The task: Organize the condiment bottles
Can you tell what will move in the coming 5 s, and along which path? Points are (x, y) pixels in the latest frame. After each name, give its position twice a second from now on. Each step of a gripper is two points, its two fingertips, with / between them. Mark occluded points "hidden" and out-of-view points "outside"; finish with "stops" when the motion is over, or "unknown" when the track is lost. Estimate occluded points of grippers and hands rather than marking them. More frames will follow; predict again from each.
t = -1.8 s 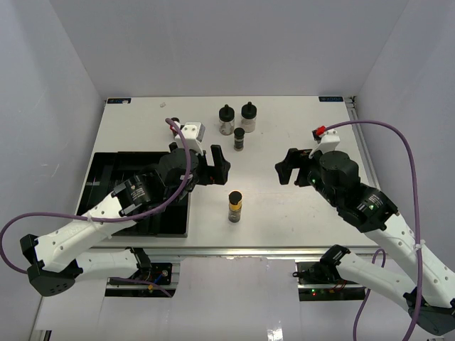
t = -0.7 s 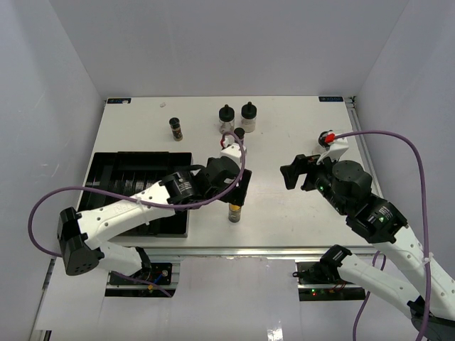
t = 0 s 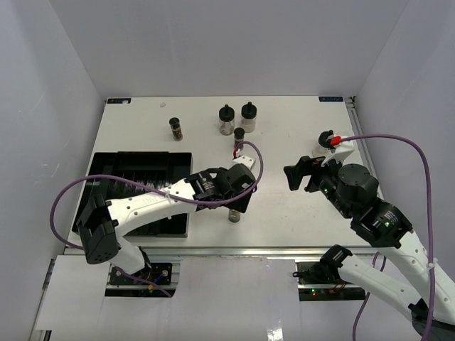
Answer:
yellow-banded spice bottle: (235, 207) (228, 196) (214, 168) (135, 139) (132, 144) (135, 147) (136, 148) (136, 148) (136, 148) hidden hidden
robot's left gripper: (226, 196)/(244, 204) (230, 196)/(241, 201) (201, 152)/(214, 151) (113, 132)/(124, 125) (124, 143)/(134, 137) (128, 149)/(138, 144) (123, 147)/(144, 138) (135, 110)/(156, 103) (166, 123)/(184, 120) (167, 126)/(184, 123) (170, 125)/(180, 124)
robot's right gripper: (285, 167)/(309, 162) (286, 167)/(311, 162) (284, 168)/(309, 162) (279, 172)/(303, 165) (275, 171)/(299, 164) (275, 171)/(299, 163) stops

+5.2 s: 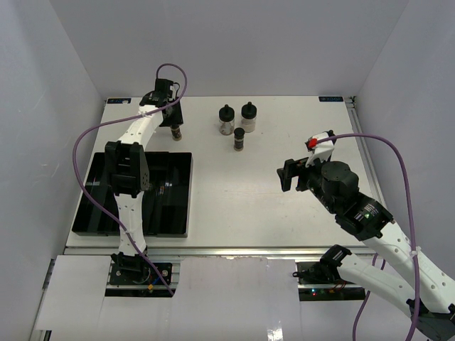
small brown spice jar: (176, 129) (156, 104) (96, 145) (98, 154) (100, 165) (100, 166) (100, 166) (100, 166) hidden (100, 166) (100, 166)
robot's left gripper: (170, 125)/(180, 124) (145, 101)/(156, 98) (90, 142)/(99, 134) (93, 157)/(102, 149) (95, 166)/(103, 158) (93, 167)/(101, 159) (92, 168)/(104, 157) (84, 152)/(100, 136) (176, 109)/(199, 107) (222, 136)/(241, 140) (228, 131)/(246, 136)

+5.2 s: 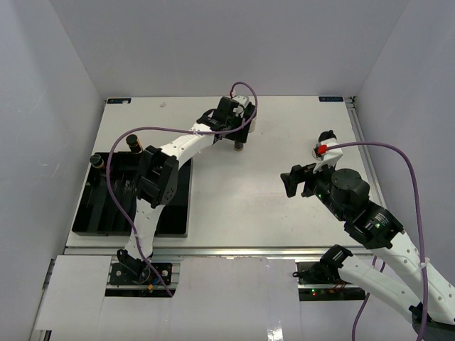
small dark spice jar: (239, 139) (239, 139) (232, 135) (181, 125) (104, 151) (97, 175) hidden hidden hidden (96, 180) (96, 180)
robot's left gripper: (229, 132)/(246, 137) (234, 133)/(245, 136) (231, 136)/(241, 139) (172, 108)/(185, 105) (92, 155)/(102, 147) (85, 178)/(94, 169) (80, 177)/(88, 167) (83, 178)/(90, 168) (85, 180)/(92, 171) (88, 182)/(95, 173) (84, 185)/(97, 169)

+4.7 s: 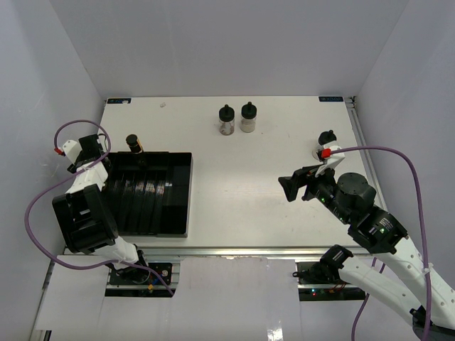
small dark spice jar: hidden hidden hidden (341, 194) (341, 194) (341, 194) (337, 191) (308, 190) (257, 193) (238, 194) (237, 194)
robot's left gripper: (88, 181)/(95, 172) (79, 179)/(93, 161) (135, 142)/(156, 132) (192, 158)/(213, 159) (192, 166)/(212, 167) (190, 170)/(211, 170) (190, 169)/(210, 170) (187, 166)/(208, 167) (177, 158)/(200, 157) (173, 159)/(197, 160) (168, 150)/(192, 153)
robot's right gripper: (279, 177)/(302, 168) (279, 177)/(303, 168) (285, 171)/(311, 170) (325, 162)/(348, 174) (336, 171)/(357, 188) (337, 175)/(355, 190) (343, 183)/(352, 190) (304, 178)/(315, 180) (243, 184)/(253, 181) (226, 190)/(243, 183) (229, 172)/(252, 164)

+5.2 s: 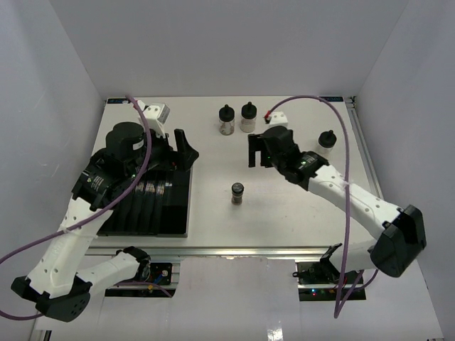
small dark spice jar: (237, 194) (237, 194) (237, 194) (236, 194) (228, 189) (191, 168) (108, 173) (91, 196) (91, 201) (92, 203) hidden
robot's left gripper: (175, 148)/(199, 153) (216, 179)/(236, 186) (226, 184)/(246, 192) (230, 187)/(244, 192) (227, 190)/(238, 193) (183, 158)/(195, 157) (103, 180)/(112, 171) (84, 199)/(91, 188) (85, 206)/(91, 195) (83, 210)/(92, 193) (71, 182)/(84, 159)
robot's right gripper: (251, 155)/(276, 151) (293, 156)/(319, 157) stops

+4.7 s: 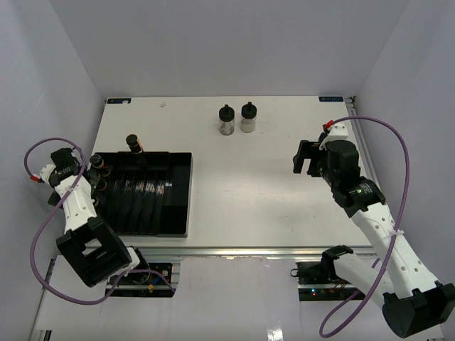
white bottle with black nozzle cap: hidden hidden (324, 145) (324, 145) (325, 145) (283, 156) (241, 176) (232, 184) stops
robot's left gripper: (80, 211)/(91, 190) (96, 157)/(112, 138) (179, 150)/(200, 147) (185, 161)/(207, 162) (182, 157)/(204, 158) (175, 155)/(198, 154) (168, 157)/(192, 155) (170, 158)/(193, 157) (192, 159)/(214, 162) (220, 172)/(241, 178) (224, 177)/(245, 184)
robot's right gripper: (295, 158)/(321, 158) (292, 155)/(317, 157) (319, 137)/(342, 145) (314, 140)/(336, 146) (317, 142)/(338, 146) (300, 146)/(317, 146) (234, 176)/(249, 169) (228, 186)/(249, 174) (255, 155)/(282, 146) (274, 156)/(302, 150) (286, 155)/(315, 149)

